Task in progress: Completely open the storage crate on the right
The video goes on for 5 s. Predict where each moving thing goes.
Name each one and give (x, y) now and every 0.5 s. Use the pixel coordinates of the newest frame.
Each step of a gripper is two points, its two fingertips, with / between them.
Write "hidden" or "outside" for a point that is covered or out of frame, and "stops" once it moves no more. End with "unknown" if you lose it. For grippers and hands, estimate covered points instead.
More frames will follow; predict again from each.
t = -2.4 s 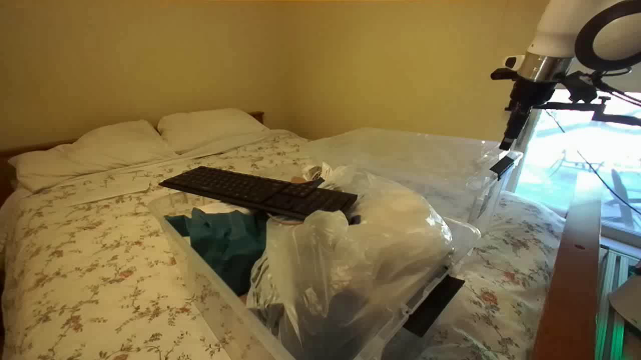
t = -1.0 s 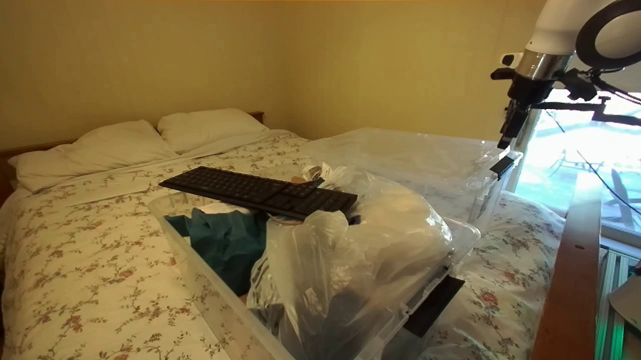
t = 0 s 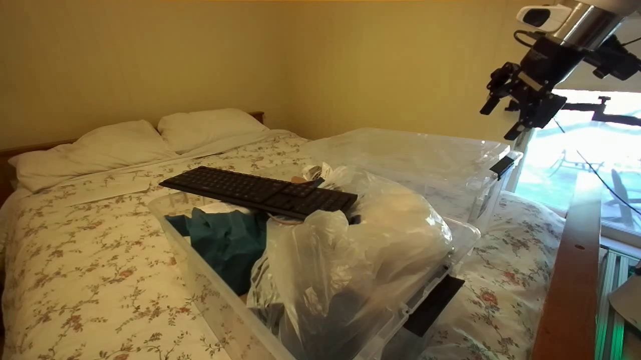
gripper: (484, 113)/(506, 137) (474, 114)/(496, 140) (463, 134)/(488, 160) (452, 156)/(476, 182) (448, 157)/(471, 183) (444, 155)/(465, 181) (448, 152)/(469, 176) (449, 152)/(470, 175) (450, 144)/(472, 167) (442, 150)/(462, 175) (440, 153)/(461, 178)

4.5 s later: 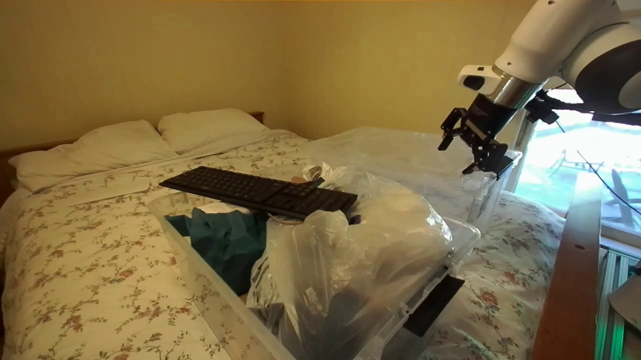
gripper: (442, 150)/(463, 174) (440, 153)/(461, 178) (459, 143)/(482, 165) (478, 161)/(512, 179) (464, 163)/(502, 183) (443, 171)/(478, 195) (428, 152)/(456, 176) (425, 155)/(451, 180) (439, 135)/(464, 157) (444, 146)/(474, 167) (450, 152)/(480, 172)

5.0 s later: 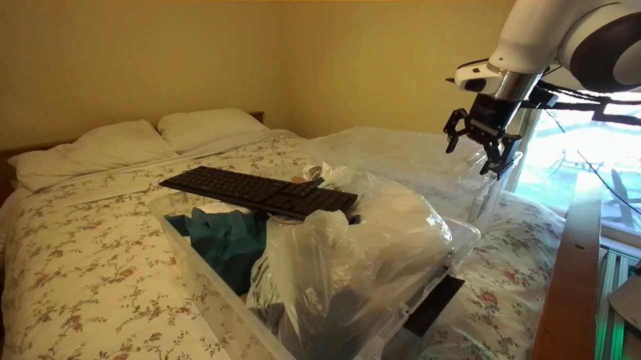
clear plastic crate lid: (402, 149) (399, 149) (396, 148) (390, 148) (381, 145) (374, 136) (371, 120) (369, 104) (376, 89) (382, 87) (409, 88)
gripper: (450, 152)/(480, 172) (444, 156)/(473, 178) (425, 154)/(446, 180) (423, 155)/(440, 183) (422, 159)/(429, 179) (413, 123)/(413, 130) (402, 102)/(402, 105) (395, 81)/(394, 83) (403, 43)/(403, 45) (402, 40)/(401, 42) (414, 2)/(412, 3)

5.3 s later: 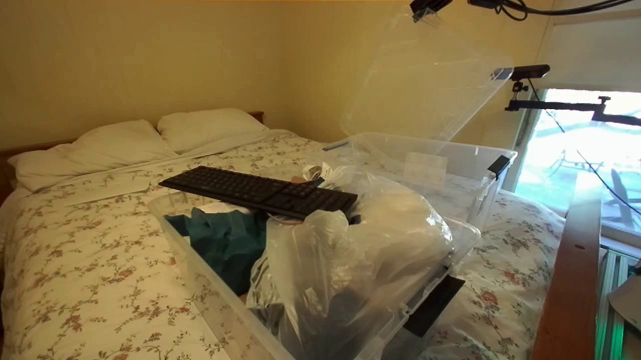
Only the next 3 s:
clear plastic crate lid: (423, 88) (439, 109) (436, 121) (435, 122) (420, 121) (385, 122) (392, 124)
gripper: (414, 19)/(412, 19) (415, 36)/(413, 37) (414, 54)/(413, 56) (414, 54)/(412, 63) (427, 7)/(423, 21) outside (477, 24)/(492, 33)

